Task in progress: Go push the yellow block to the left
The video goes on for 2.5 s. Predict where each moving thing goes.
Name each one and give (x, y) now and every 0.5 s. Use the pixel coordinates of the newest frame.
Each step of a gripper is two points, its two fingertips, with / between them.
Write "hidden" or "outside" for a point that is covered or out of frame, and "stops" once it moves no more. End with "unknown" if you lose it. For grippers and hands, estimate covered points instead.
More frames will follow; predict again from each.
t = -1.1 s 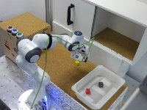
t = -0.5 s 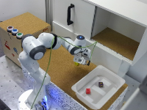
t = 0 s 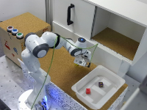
yellow block: (77, 63) (76, 63) (73, 62) (70, 60) (67, 59) (65, 58)
gripper: (83, 61)/(81, 61) (79, 60)/(79, 60) (76, 60)/(76, 60) (73, 58)/(73, 58) (71, 57)/(71, 57) (68, 56)/(68, 56)

